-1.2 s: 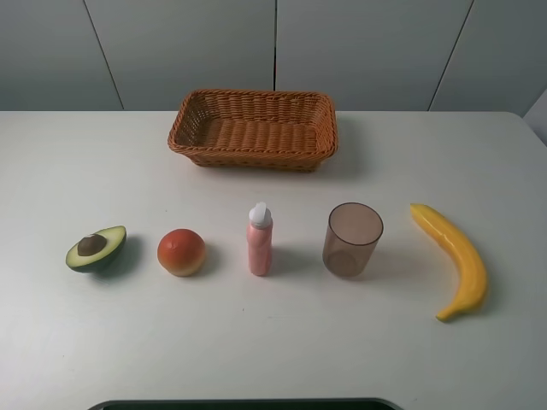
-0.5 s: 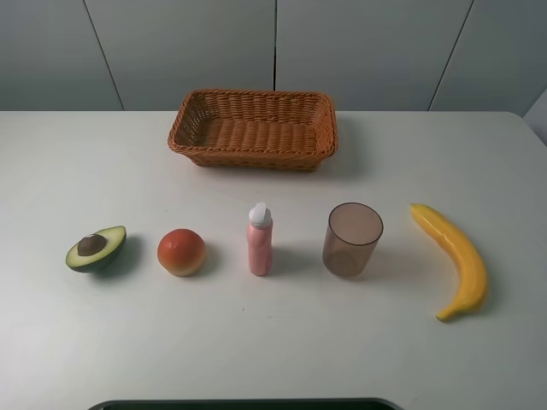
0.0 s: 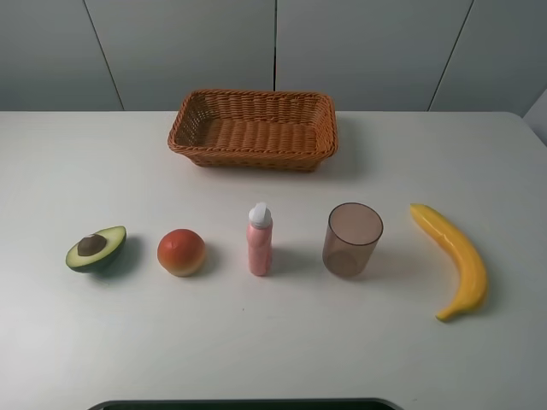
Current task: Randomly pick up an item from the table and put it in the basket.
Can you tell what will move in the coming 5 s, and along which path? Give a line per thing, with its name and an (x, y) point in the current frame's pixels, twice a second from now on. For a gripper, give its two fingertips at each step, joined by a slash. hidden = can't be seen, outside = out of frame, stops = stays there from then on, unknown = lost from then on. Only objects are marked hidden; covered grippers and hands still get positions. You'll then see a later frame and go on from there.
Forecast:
yellow banana: (461, 258) (461, 258) (461, 258) (461, 258) (462, 258) (465, 253) (429, 157) (392, 60) (313, 63) (256, 93) (250, 119)
black robot gripper: outside outside (471, 186)/(537, 177) (439, 233)/(505, 226) (434, 253)/(489, 245) (450, 252)/(480, 245) (413, 159)/(438, 150) (377, 65)/(396, 55) (300, 80)/(311, 68) (246, 112)/(251, 100) (247, 104)/(254, 93)

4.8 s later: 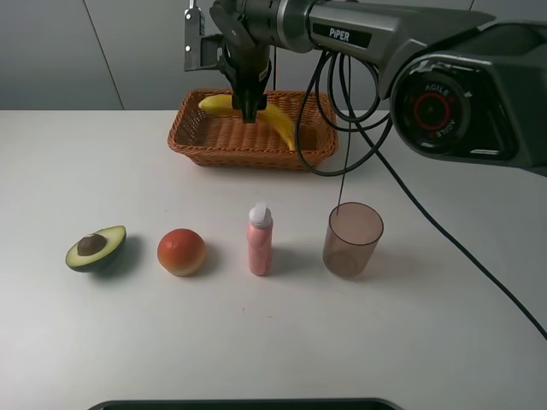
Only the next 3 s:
yellow banana: (255, 115) (240, 126) stops
black robot gripper: (249, 123)/(253, 113) (251, 66)/(263, 55) (421, 75)/(458, 58) outside outside outside outside

